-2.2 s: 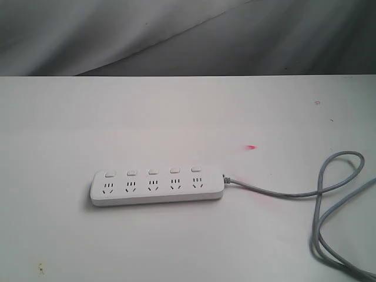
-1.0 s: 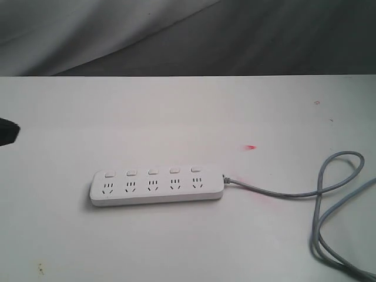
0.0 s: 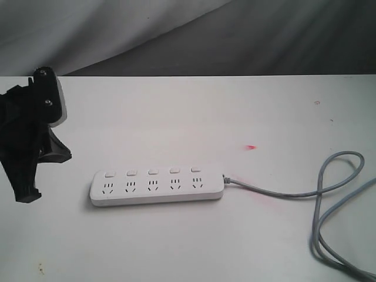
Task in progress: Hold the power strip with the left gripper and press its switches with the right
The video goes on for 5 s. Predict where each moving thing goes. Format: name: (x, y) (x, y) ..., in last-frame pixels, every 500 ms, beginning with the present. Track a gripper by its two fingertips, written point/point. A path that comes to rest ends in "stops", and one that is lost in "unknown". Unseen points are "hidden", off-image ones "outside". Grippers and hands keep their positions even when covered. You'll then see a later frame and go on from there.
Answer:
robot's left gripper: (69, 154)/(69, 154) (72, 163)/(72, 164) (76, 147)/(80, 188) (93, 151)/(95, 190) (100, 161)/(100, 197) (97, 162)/(100, 201) (99, 168)/(102, 205) (99, 172)/(101, 207) (100, 175)/(101, 207) stops

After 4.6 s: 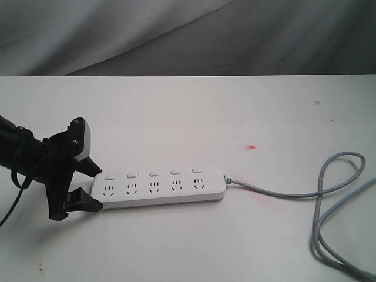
robot's right gripper: outside outside outside outside outside (314, 151)/(314, 151) (202, 101)/(202, 101) (143, 137)/(143, 137) (117, 158)/(122, 144) (110, 158)/(117, 145) (101, 169)/(108, 156)

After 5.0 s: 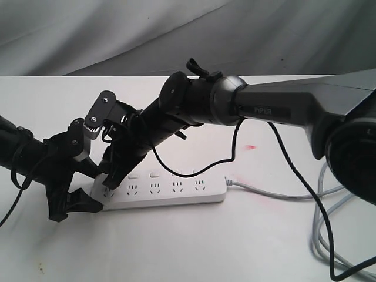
robot's right gripper: (101, 169)/(108, 156) (103, 171)/(110, 158) (106, 176)/(112, 163) (107, 176)/(113, 162) (109, 179)/(114, 166) (109, 183)/(114, 169) (106, 169)/(110, 155) (125, 165)/(129, 151) (129, 175)/(132, 162) (130, 176)/(133, 163) (131, 178)/(135, 165)

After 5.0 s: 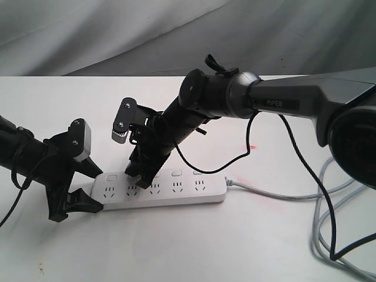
robot's right gripper: (131, 178)/(135, 165) (132, 181)/(136, 168) (133, 152)/(136, 138) (152, 158)/(155, 145) (149, 166)/(152, 153) (149, 171)/(153, 159) (150, 172)/(154, 159) (154, 178)/(156, 165) (152, 172)/(154, 158) (164, 152)/(166, 139) (171, 159)/(174, 146)

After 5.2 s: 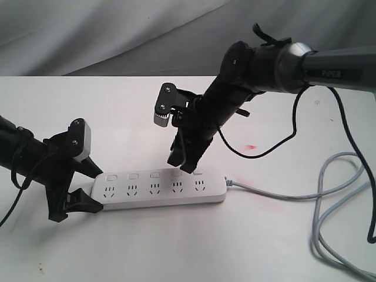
robot's right gripper: (172, 164)/(174, 151) (172, 168)/(175, 156) (172, 168)/(175, 156) (171, 171)/(175, 159) (172, 176)/(175, 164) (171, 176)/(176, 165) (173, 178)/(177, 167) (174, 175)/(179, 164) (190, 158)/(194, 146) (194, 164)/(197, 152) (195, 171)/(198, 160)

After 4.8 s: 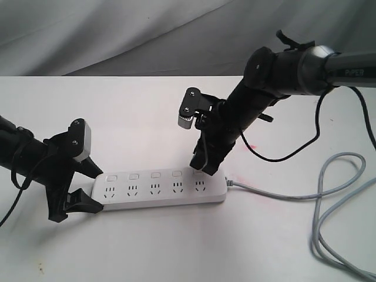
robot's right gripper: (194, 167)/(197, 156) (194, 172)/(197, 161) (194, 175)/(198, 163) (193, 174)/(196, 163) (195, 130)/(199, 117) (225, 75)/(229, 68) (298, 120)/(298, 120) (331, 136)/(331, 136) outside outside outside

